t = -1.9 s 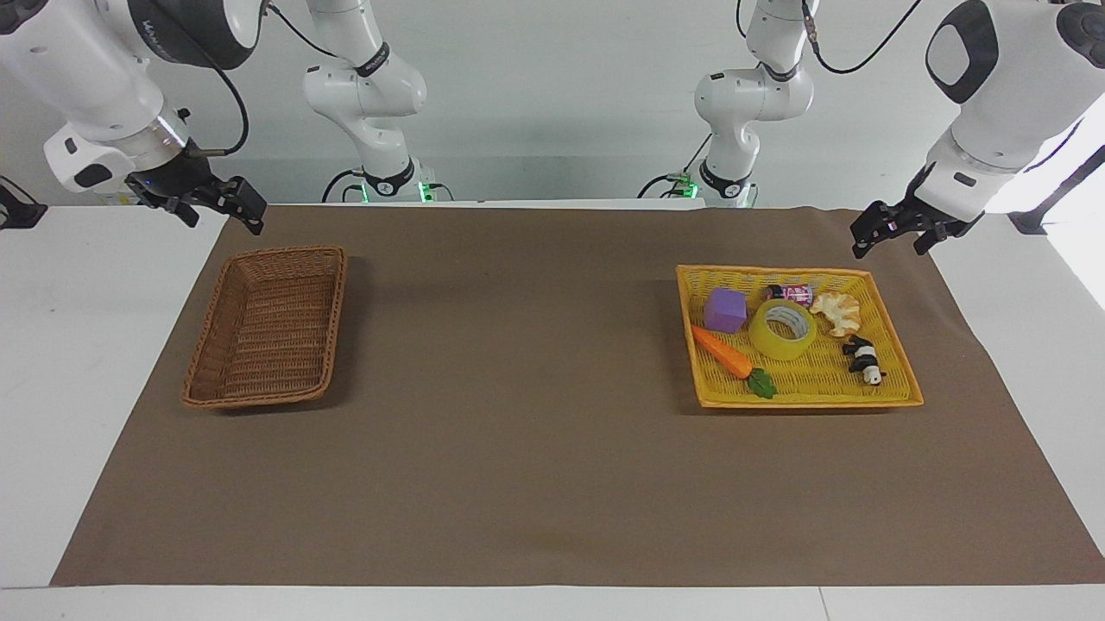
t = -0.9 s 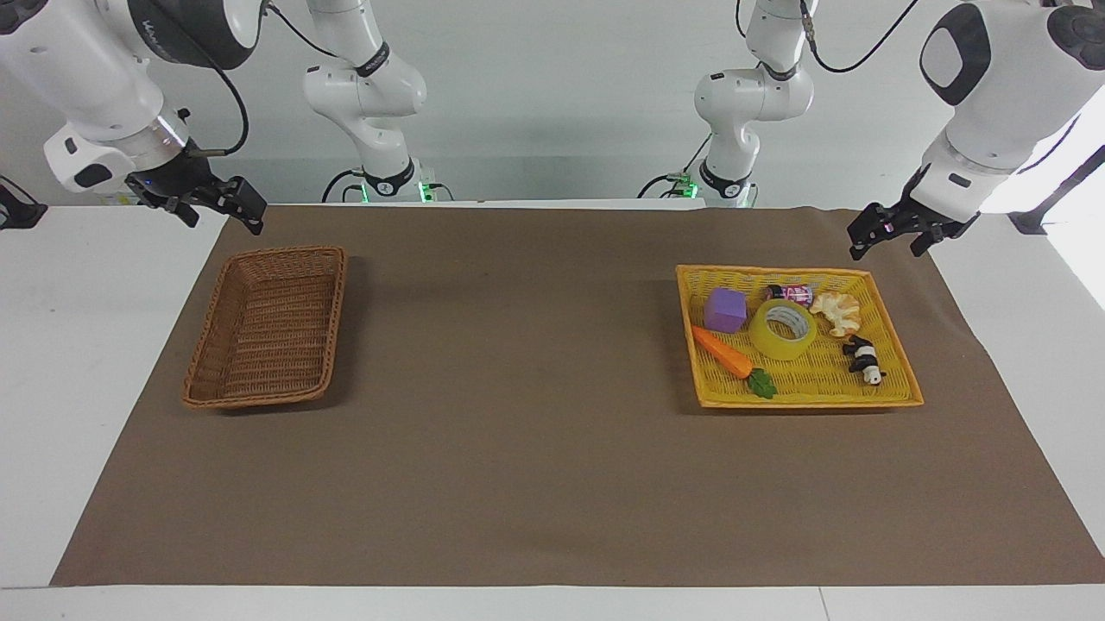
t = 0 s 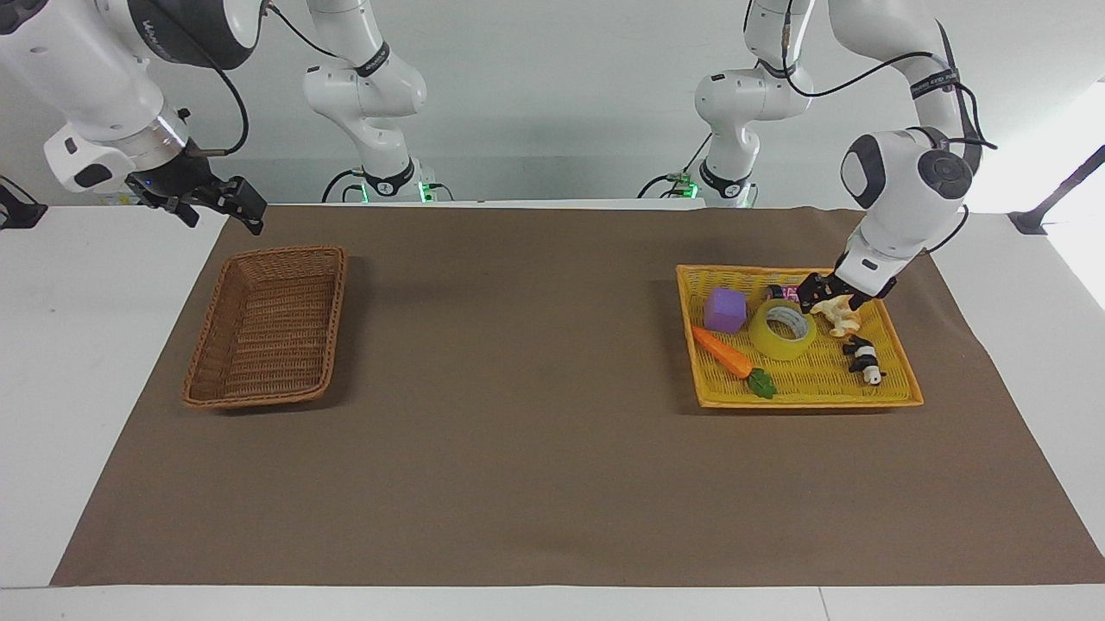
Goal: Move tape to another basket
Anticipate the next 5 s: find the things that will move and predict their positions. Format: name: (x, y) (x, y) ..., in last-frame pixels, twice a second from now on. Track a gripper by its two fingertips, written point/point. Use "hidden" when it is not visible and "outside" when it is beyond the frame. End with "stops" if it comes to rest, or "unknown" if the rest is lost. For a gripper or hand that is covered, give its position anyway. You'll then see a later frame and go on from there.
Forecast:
yellow tape roll: (782, 330) (782, 330) (782, 330) (782, 330) (782, 327) (780, 323) (698, 320) (630, 308) (643, 322) (647, 330) (637, 327)
robot's left gripper: (807, 311)/(851, 308) (799, 319)/(842, 316) (792, 329)/(833, 327) (783, 334)/(815, 333) (791, 336)/(802, 335) (819, 331)/(831, 331) (702, 328)/(713, 329) (635, 325)/(645, 327) (651, 338)/(662, 341) (661, 347)/(671, 349) (646, 341)/(656, 344)
robot's right gripper: (197, 222)/(257, 229) (197, 222)/(257, 229) (197, 222)/(257, 229) (197, 222)/(257, 229) (197, 222)/(257, 229) (197, 222)/(257, 229) (197, 222)/(257, 229) (197, 222)/(257, 229) (251, 233)/(305, 224) (342, 239)/(379, 212) (451, 269)/(480, 236)

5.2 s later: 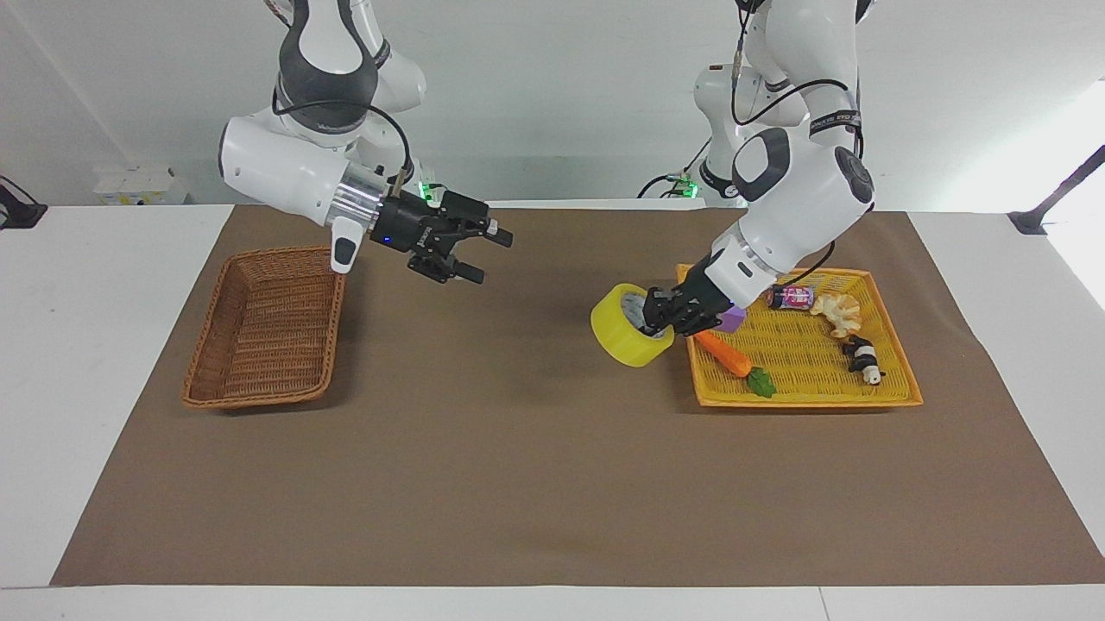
yellow tape roll: (632, 324) (621, 320) (610, 315) (606, 314) (606, 314) (599, 313) (580, 310) (431, 295) (319, 283) (294, 280) (290, 285)
robot's left gripper: (643, 340)/(653, 343) (633, 336)/(644, 339) (621, 331)/(631, 335) (616, 329)/(627, 333) (617, 330)/(627, 333) (617, 329)/(627, 333) (608, 303)/(652, 317) (749, 282)/(798, 286) (854, 287)/(901, 279) stops
robot's right gripper: (480, 275)/(507, 241) (541, 304)/(571, 274) (567, 310)/(599, 283) (572, 315)/(603, 291) (581, 316)/(601, 301) (580, 316)/(600, 300) (570, 310)/(589, 295) (393, 300)/(404, 283) (286, 280)/(289, 263) (278, 283)/(282, 267) (273, 288)/(277, 272)

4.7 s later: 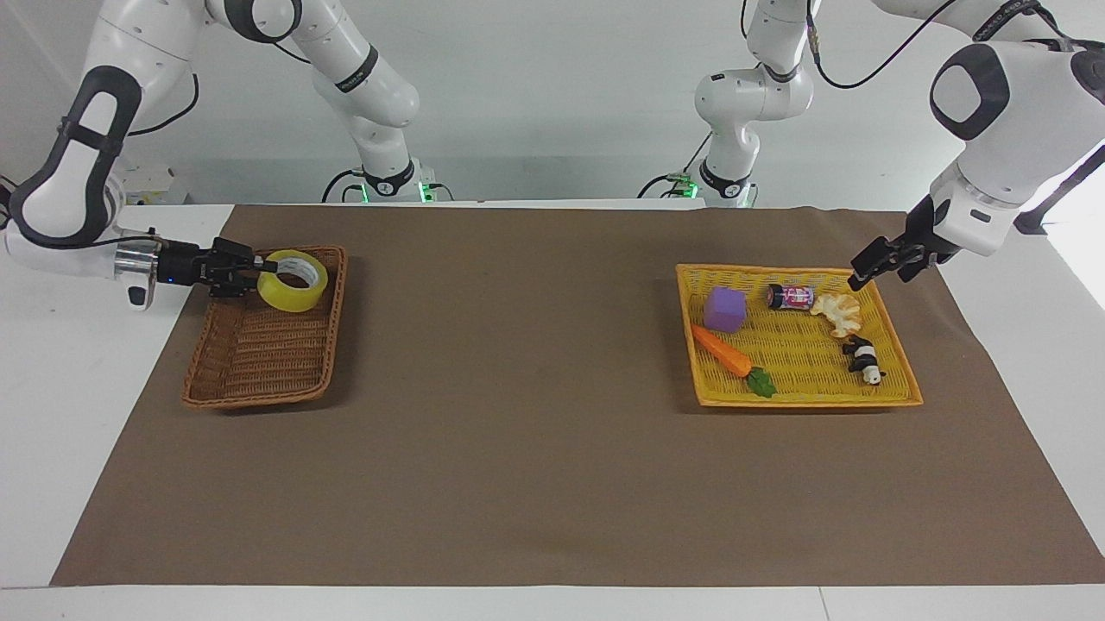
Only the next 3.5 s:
yellow tape roll: (292, 281) (288, 288) (283, 294) (278, 301) stops
robot's left gripper: (857, 286)/(904, 277) (864, 286)/(911, 278) (905, 283)/(947, 270) (888, 270)/(937, 257) (882, 269)/(932, 257) (875, 275)/(928, 265) (854, 260)/(909, 252) (853, 258)/(909, 252)
robot's right gripper: (274, 285)/(277, 269) (270, 292)/(275, 275) (266, 295)/(273, 276) (244, 309)/(261, 277) (225, 304)/(260, 268) (226, 276)/(280, 257) (186, 222)/(245, 222) (190, 203)/(254, 204)

